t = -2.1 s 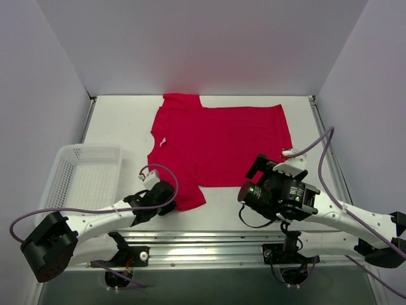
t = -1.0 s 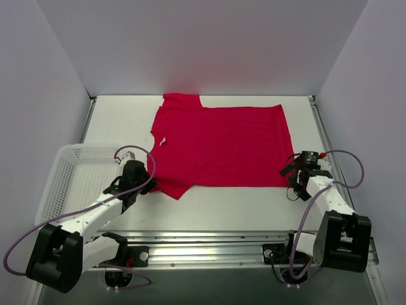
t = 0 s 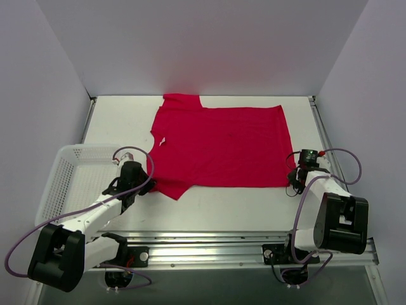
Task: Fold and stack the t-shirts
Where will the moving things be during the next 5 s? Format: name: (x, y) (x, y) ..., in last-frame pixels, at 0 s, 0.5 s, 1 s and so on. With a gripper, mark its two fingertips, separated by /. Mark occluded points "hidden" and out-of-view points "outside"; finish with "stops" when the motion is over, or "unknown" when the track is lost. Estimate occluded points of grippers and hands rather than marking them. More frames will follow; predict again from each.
red t-shirt: (216, 146) (217, 143) (217, 140) (219, 136) (219, 133) (219, 131) (218, 130) stops
left gripper: (156, 182)/(155, 184) (151, 174)/(151, 177) (155, 158)/(154, 160) (163, 142)/(163, 144) (166, 133)/(165, 135) (163, 130)/(161, 132) (159, 131)/(158, 133) (161, 121)/(153, 131) (161, 109)/(150, 124) (160, 115)/(149, 127) (161, 139)/(154, 147)
right gripper: (289, 175)/(291, 180) (295, 172)/(296, 176) (294, 167)/(296, 170) (295, 156)/(296, 159) (291, 145)/(292, 149) (283, 135)/(285, 141) (283, 136)/(285, 143) (280, 129)/(287, 142) (264, 116)/(276, 133) (215, 129)/(227, 139) (177, 138)/(191, 145)

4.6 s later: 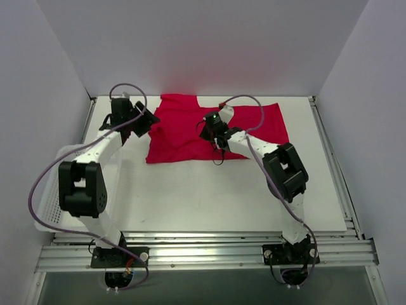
left gripper: (159, 119)/(149, 130) (162, 147)/(155, 153) (162, 154)/(160, 157) (162, 152)/(160, 155) (162, 151)/(160, 154) (162, 150)/(161, 153) (163, 149)/(161, 152) (163, 150)/(161, 153) (163, 150)/(158, 155) (167, 148)/(154, 159) (166, 151)/(154, 164)
right gripper: (200, 135)/(212, 144) (168, 139)/(182, 145) (166, 145)/(180, 150) (166, 146)/(175, 150) (171, 145)/(174, 148) (173, 138)/(176, 140) (173, 129)/(177, 133) (186, 119)/(200, 128) (218, 126)/(231, 136) (247, 153)/(256, 161) (251, 153)/(260, 161)

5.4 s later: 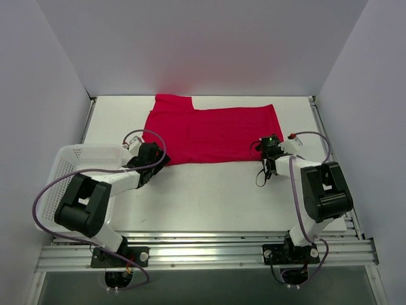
red t-shirt: (210, 133) (211, 132) (211, 139) (210, 152) (209, 158) stops
left gripper: (170, 159)/(159, 171) (164, 159)/(160, 164) (161, 167)/(159, 171) (157, 179)/(155, 183) (157, 183)/(144, 200) (148, 123)/(132, 135) (161, 105)/(146, 114) (165, 106)/(151, 114) (169, 108)/(155, 116) (169, 110)/(158, 115) (165, 111)/(162, 114)
right gripper: (256, 148)/(265, 158) (262, 151)/(266, 155) (265, 157)/(268, 161) (269, 165)/(273, 169) (275, 165)/(286, 179) (275, 151)/(289, 166) (271, 152)/(285, 166) (270, 152)/(284, 166) (269, 151)/(283, 165) (265, 141)/(278, 154) (258, 124)/(270, 135)

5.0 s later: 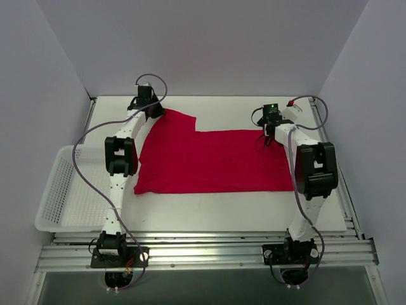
red t-shirt: (210, 158) (211, 158) (211, 158) (211, 158) (211, 157) (211, 157) (211, 156) (213, 158) (214, 160) (215, 166) (215, 168)
left gripper: (165, 111)/(162, 114) (165, 111)/(163, 113) (165, 111)/(163, 113) (165, 111)/(163, 113) (165, 111)/(163, 113) (162, 110)/(161, 112) (159, 109)/(158, 111) (155, 119)/(153, 121) (150, 128)/(148, 131) (148, 146)/(146, 149) (154, 159)/(141, 165)
right gripper: (258, 123)/(270, 135) (266, 124)/(272, 133) (273, 125)/(277, 133) (267, 127)/(270, 132) (268, 128)/(270, 132) (270, 127)/(273, 130) (273, 125)/(275, 128) (276, 126)/(277, 129) (277, 129)/(279, 133) (278, 141)/(280, 145) (275, 152)/(284, 164)

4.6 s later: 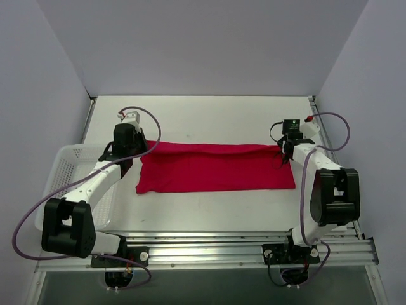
left gripper: (148, 149)/(146, 151) (155, 161)/(140, 168) (154, 156)/(138, 163) (162, 149)/(145, 156) (172, 148)/(153, 152) (173, 150)/(155, 152) (173, 151)/(157, 154) (172, 154)/(161, 156) (172, 158)/(164, 160) (184, 177)/(167, 178) (189, 192)/(163, 192)
right gripper: (278, 143)/(280, 147) (274, 153)/(284, 167) (268, 147)/(280, 162) (233, 139)/(247, 150) (231, 142)/(245, 151) (231, 142)/(245, 151) (231, 143)/(245, 151) (230, 143)/(244, 152) (230, 144)/(244, 153) (230, 145)/(244, 155) (228, 149)/(242, 158)

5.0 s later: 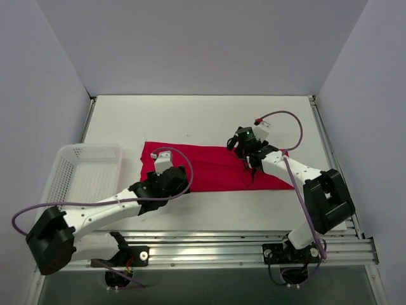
red t-shirt: (215, 168) (216, 167) (216, 166) (207, 164) (191, 164) (186, 164) (189, 166) (194, 165) stops
left gripper: (189, 192)/(163, 191) (179, 186)/(164, 187) (170, 179)/(164, 182) (171, 157)/(169, 161) (182, 126)/(180, 129) (184, 118)/(182, 121) (181, 115)/(171, 121) (167, 110)/(148, 119) (163, 141)/(142, 149) (178, 201)/(157, 207) (186, 222)/(169, 229)
right gripper: (228, 149)/(242, 158) (237, 151)/(246, 158) (246, 154)/(251, 159) (230, 164)/(233, 169) (198, 180)/(200, 184) (189, 185)/(191, 189) (193, 186)/(201, 193) (201, 183)/(216, 192) (211, 191)/(229, 199) (215, 208)/(232, 216) (216, 214)/(230, 221)

